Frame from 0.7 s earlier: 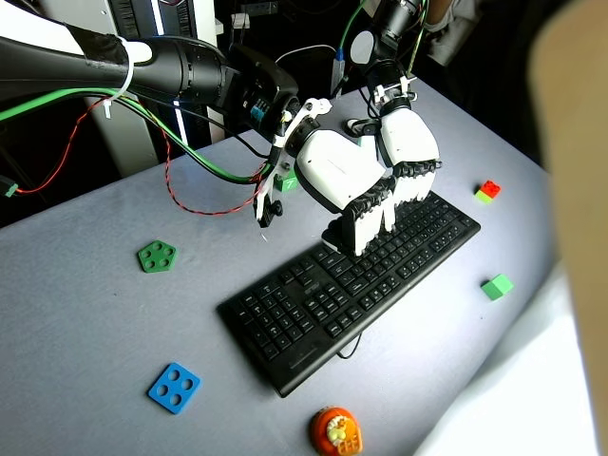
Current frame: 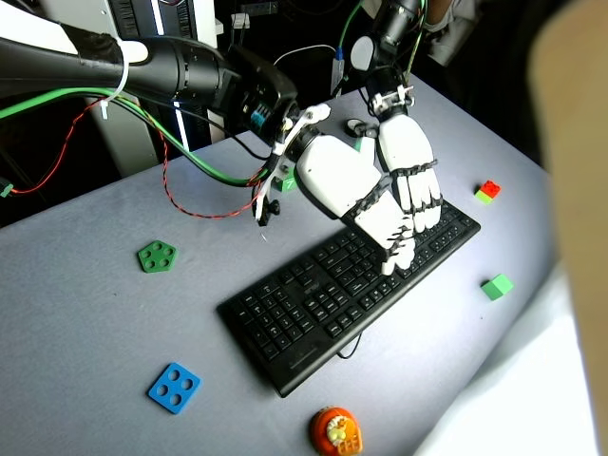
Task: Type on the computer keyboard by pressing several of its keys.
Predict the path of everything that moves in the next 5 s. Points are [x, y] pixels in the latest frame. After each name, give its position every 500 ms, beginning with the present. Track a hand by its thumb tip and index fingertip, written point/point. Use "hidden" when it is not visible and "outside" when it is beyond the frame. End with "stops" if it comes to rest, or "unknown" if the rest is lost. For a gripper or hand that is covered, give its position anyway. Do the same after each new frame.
left white robot hand: [361, 209]/[410, 251] [361, 213]/[401, 249] [362, 218]/[392, 246] [363, 220]/[394, 245] [363, 221]/[404, 247] [361, 223]/[404, 250] [356, 222]/[400, 250] [344, 228]/[389, 259] [333, 234]/[381, 267] [334, 228]/[383, 261] [333, 225]/[382, 259]
right white robot hand: [367, 178]/[409, 228] [368, 182]/[407, 231] [369, 185]/[406, 235] [370, 185]/[406, 235] [371, 186]/[408, 234] [371, 188]/[409, 234] [385, 195]/[433, 226] [381, 202]/[437, 226] [373, 207]/[435, 230] [369, 208]/[430, 235] [384, 210]/[440, 232]

